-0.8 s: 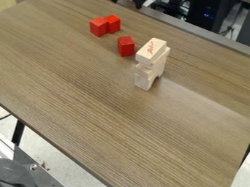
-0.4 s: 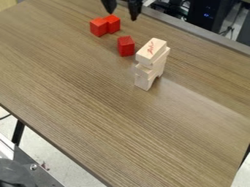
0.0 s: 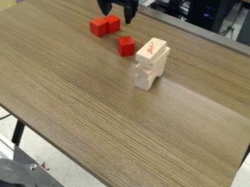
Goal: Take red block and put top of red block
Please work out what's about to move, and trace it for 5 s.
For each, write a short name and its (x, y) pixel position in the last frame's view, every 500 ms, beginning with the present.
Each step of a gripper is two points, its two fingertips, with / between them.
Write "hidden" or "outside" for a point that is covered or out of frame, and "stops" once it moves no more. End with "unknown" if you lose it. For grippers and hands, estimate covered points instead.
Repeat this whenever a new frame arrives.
red cube: (112, 24) (112, 24) (112, 24) (112, 24) (111, 23) (112, 20) (110, 21) (104, 28) (107, 32) (114, 32) (121, 31)
black robot gripper: (106, 15)/(128, 24) (105, 15)/(124, 26) (104, 15)/(120, 28) (105, 12)/(122, 24) (109, 16)/(121, 23) (111, 14)/(122, 21) (109, 16)/(120, 23) (105, 23)/(115, 31) (108, 27)/(118, 35) (115, 27)/(124, 35) (123, 27)/(131, 35)

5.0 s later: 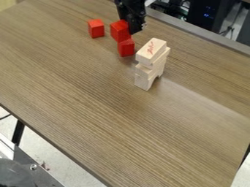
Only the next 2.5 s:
red cube: (121, 31) (124, 31) (127, 31) (128, 32) (127, 32) (125, 33)
black robot gripper: (123, 27)/(131, 35) (126, 27)/(134, 35) (129, 27)/(137, 35) (130, 27)/(138, 35) (129, 28)/(137, 36) (128, 28)/(135, 37)

